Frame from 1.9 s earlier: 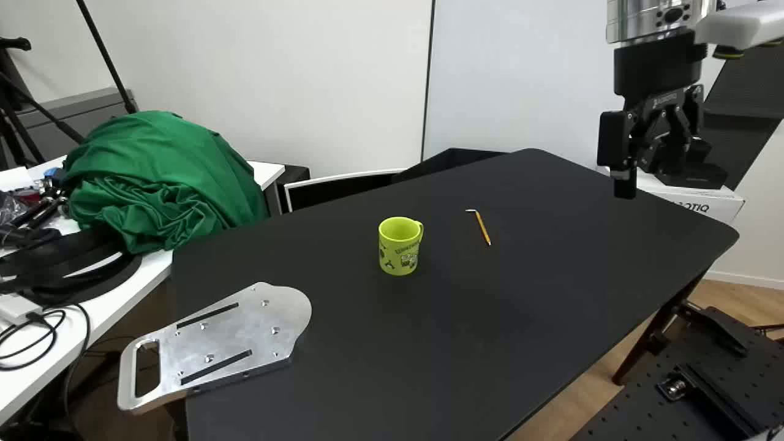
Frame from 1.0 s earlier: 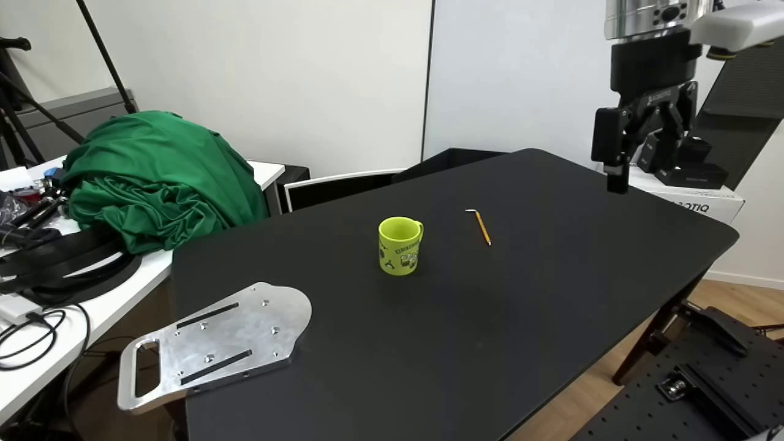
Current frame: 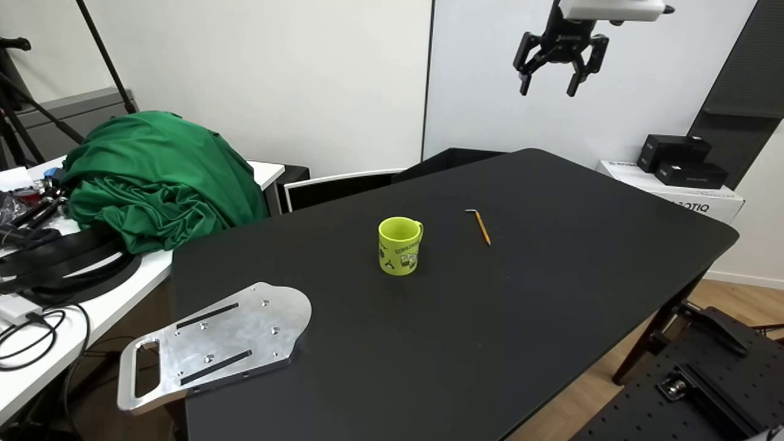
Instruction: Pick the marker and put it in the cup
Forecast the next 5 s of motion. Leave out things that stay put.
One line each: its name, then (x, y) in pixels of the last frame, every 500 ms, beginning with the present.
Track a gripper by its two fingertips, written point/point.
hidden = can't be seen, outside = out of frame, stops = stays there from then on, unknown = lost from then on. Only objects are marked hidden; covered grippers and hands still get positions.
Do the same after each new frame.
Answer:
gripper: (567, 94)/(524, 93) (517, 119)/(478, 116) (510, 145)/(473, 143) (511, 146)/(474, 144) (523, 188)/(487, 188) (516, 204)/(481, 204) (507, 206)/(474, 205) (503, 209)/(471, 208) (504, 215)/(472, 213) (504, 218)/(472, 217) (499, 222)/(478, 221)

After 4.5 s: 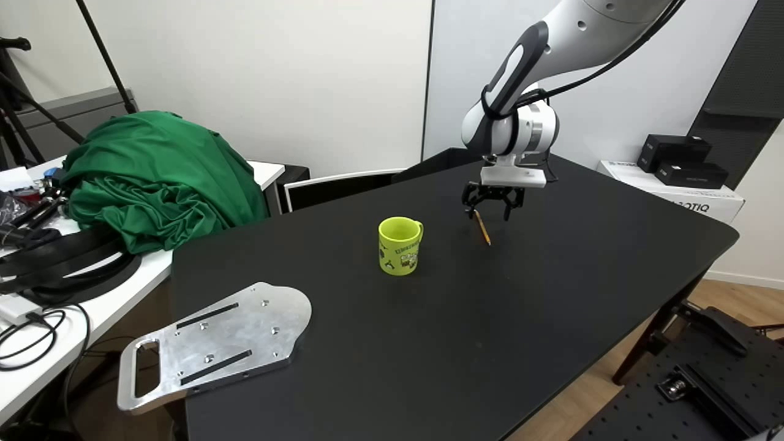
orange hex key (marker): (481, 225) (486, 225) (491, 225) (488, 219) (481, 208) (468, 190) (454, 170) (422, 171) (404, 169) (397, 169) (397, 178)
gripper: (504, 219)/(472, 217) (498, 222)/(478, 221) (492, 220)/(489, 219) (495, 213)/(492, 213) (485, 205)/(482, 204) (476, 201)/(473, 200) (463, 179)/(460, 178) (426, 189)/(422, 188) (403, 187)/(400, 185) (402, 187)/(398, 186) (402, 197)/(398, 196)

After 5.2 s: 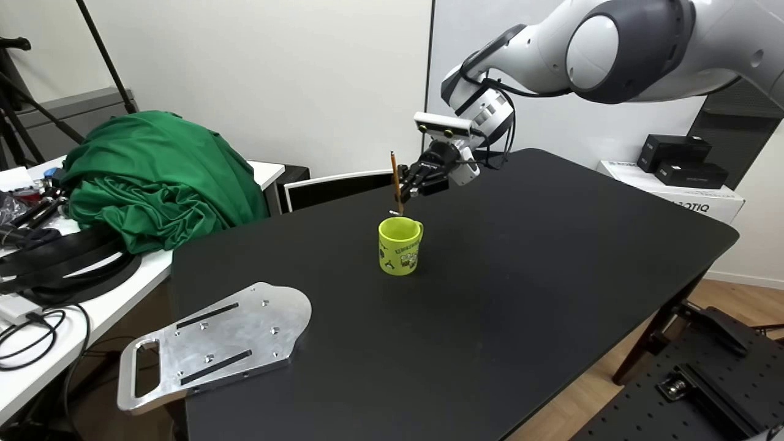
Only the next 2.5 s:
orange hex key (marker): (397, 183) (400, 194) (403, 204) (403, 217) (401, 243) (397, 245)
gripper: (401, 202)/(397, 201) (402, 213)/(399, 212) (409, 222)/(406, 221) (415, 227)/(403, 224) (425, 225)/(396, 217) (426, 211)/(392, 201)

